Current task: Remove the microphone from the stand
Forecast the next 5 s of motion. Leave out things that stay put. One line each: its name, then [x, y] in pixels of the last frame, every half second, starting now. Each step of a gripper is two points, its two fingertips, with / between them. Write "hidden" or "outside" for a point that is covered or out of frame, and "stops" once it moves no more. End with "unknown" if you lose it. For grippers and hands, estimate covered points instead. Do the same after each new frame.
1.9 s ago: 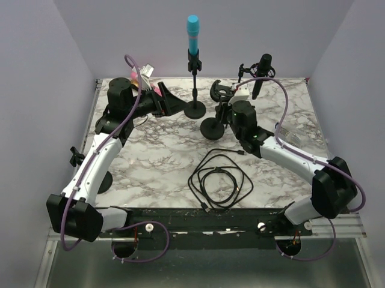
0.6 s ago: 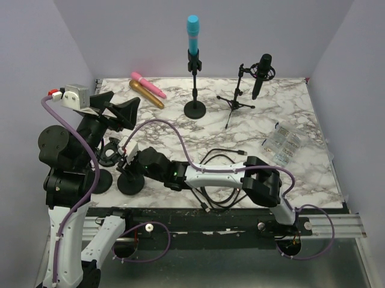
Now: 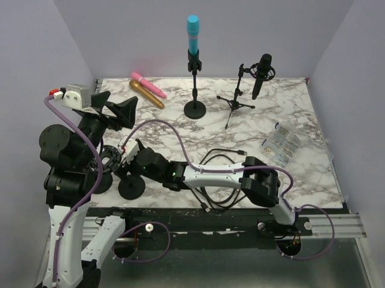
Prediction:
blue microphone: [193, 38] [193, 38] [193, 38] [193, 38] [193, 38] [193, 38] [194, 38] [193, 41] [183, 60] [174, 87] [169, 102]
round-base stand with clip: [194, 86] [194, 86] [194, 86] [194, 86] [194, 86] [194, 86] [194, 86] [192, 89] [183, 105] [175, 131] [174, 146]
robot's left gripper: [110, 91]/[136, 95] [118, 89]/[142, 93] [150, 89]/[169, 94] [149, 100]/[169, 105] [147, 97]/[167, 102] [143, 97]/[163, 100] [143, 97]/[163, 100] [142, 96]/[161, 100] [140, 96]/[160, 99] stops
robot's right gripper: [115, 172]/[128, 154] [156, 155]/[176, 140] [210, 135]/[232, 132] [197, 86]/[221, 85] [184, 59]/[207, 58] [183, 66]/[205, 63] [188, 63]/[202, 61] [187, 65]/[200, 63] [177, 82]/[190, 78] [168, 117]/[180, 110] [172, 128]/[185, 120]

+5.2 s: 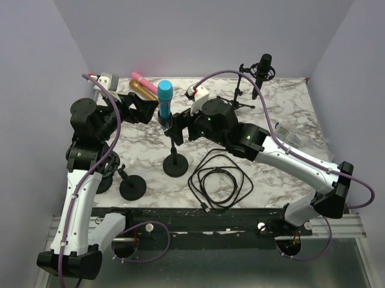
blue microphone: [165, 104] [163, 108] [160, 106] [163, 102] [166, 96] [169, 92] [170, 91] [169, 91] [168, 92] [192, 73] [222, 93]
robot's left gripper: [138, 96]/[158, 101] [135, 96]/[156, 101] [128, 114]/[150, 117] [146, 148]/[162, 153] [161, 148]/[177, 153] [153, 123]/[178, 123] [157, 118]/[182, 118] [164, 117]/[189, 119] [170, 114]/[173, 114] [163, 123]/[170, 124] [163, 132]/[186, 139]
robot's right gripper: [168, 130]/[187, 118] [163, 113]/[184, 101] [153, 103]/[172, 91] [158, 97]/[168, 91] [162, 90]/[172, 87] [164, 85]/[176, 83] [165, 83]/[177, 82] [164, 85]/[176, 83] [162, 84]/[173, 83] [171, 58]/[184, 58] [224, 90]/[236, 89]

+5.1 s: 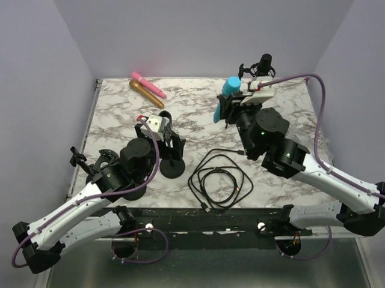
blue microphone: [226, 99] [206, 107] [179, 108] [167, 115] [163, 114] [159, 113] stops
robot's left gripper: [162, 133]/[185, 140] [136, 119]/[162, 128] [110, 90]/[142, 96] [105, 105]/[136, 107] [99, 103]/[129, 104] [108, 102]/[137, 103] [118, 101]/[145, 103] [121, 101]/[148, 104] stops
robot's right gripper: [222, 95]/[234, 94] [202, 102]/[211, 100] [172, 99]/[179, 96] [154, 112]/[160, 109] [143, 108]/[153, 101] [149, 104]/[165, 94] [185, 120]/[203, 116] [183, 128]/[195, 126] [170, 130]/[178, 128] [162, 124]/[169, 123] [166, 131]/[171, 131]

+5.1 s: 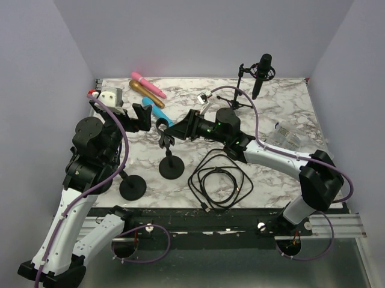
round-base stand with clip: [169, 151] [168, 150] [168, 153] [169, 154] [169, 154] [169, 154] [169, 154] [167, 152] [153, 139] [124, 125] [102, 131]
robot's left gripper: [124, 101]/[151, 105] [126, 101]/[152, 105] [126, 101]/[152, 105] [129, 101]/[155, 105] [136, 102]/[161, 107] [147, 112]/[170, 116] [153, 142]/[174, 137] [156, 146]/[173, 139] [149, 131]/[159, 127] [112, 117]/[121, 111] [91, 129]/[100, 122]
robot's right gripper: [166, 131]/[171, 130] [164, 129]/[170, 129] [163, 136]/[169, 135] [164, 136]/[177, 134] [187, 129]/[204, 126] [216, 142]/[236, 140] [220, 144]/[240, 141] [224, 143]/[244, 140] [226, 143]/[246, 140] [226, 144]/[246, 141] [225, 139]/[245, 136]

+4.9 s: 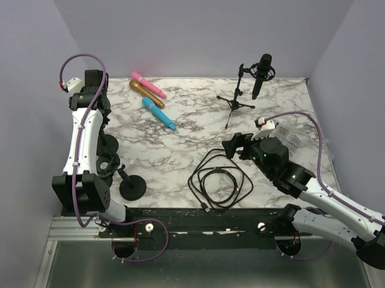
round-base stand with clip: [103, 129] [101, 136] [99, 142] stops
black microphone: [262, 76] [262, 76] [262, 76] [262, 76] [262, 76] [262, 76] [261, 76] [267, 64] [277, 47] [269, 78] [235, 138]
robot's left gripper: [91, 123]/[99, 116] [87, 134]/[103, 118] [85, 105]/[102, 86] [141, 98]/[157, 91] [167, 104]/[182, 106] [170, 105]/[184, 108] [170, 105]/[184, 108] [171, 106]/[185, 109] [174, 107]/[188, 110] [180, 110]/[193, 116] [203, 125]/[214, 139]
robot's right gripper: [224, 141]/[244, 138] [227, 135]/[249, 132] [238, 131]/[261, 130] [243, 121]/[267, 124] [256, 69]/[278, 77] [256, 55]/[275, 61] [260, 59]/[271, 62] [267, 43]/[278, 46] [283, 24]/[296, 27] [275, 60]/[286, 62] [241, 120]/[248, 121]

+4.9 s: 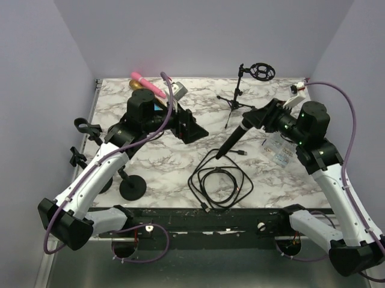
black microphone: [238, 133] [224, 151] [217, 156] [218, 155] [189, 146] [162, 131] [154, 126] [155, 126] stops
robot's left gripper: [197, 120]/[209, 133] [209, 145]/[221, 155] [217, 151]/[226, 156] [223, 152]/[227, 154] [193, 147]/[199, 147] [155, 125]/[160, 120] [148, 127]/[152, 123] [148, 125]/[157, 116] [145, 115]/[157, 104] [156, 103]/[168, 95] [177, 101]/[187, 99]
robot's right gripper: [245, 113]/[252, 115] [229, 131]/[233, 132] [226, 132]/[229, 134] [228, 132]/[231, 134] [236, 127]/[246, 131] [238, 131]/[248, 135] [241, 134]/[252, 139] [241, 134]/[252, 139] [239, 135]/[251, 140] [242, 129]/[256, 135] [243, 110]/[258, 118]

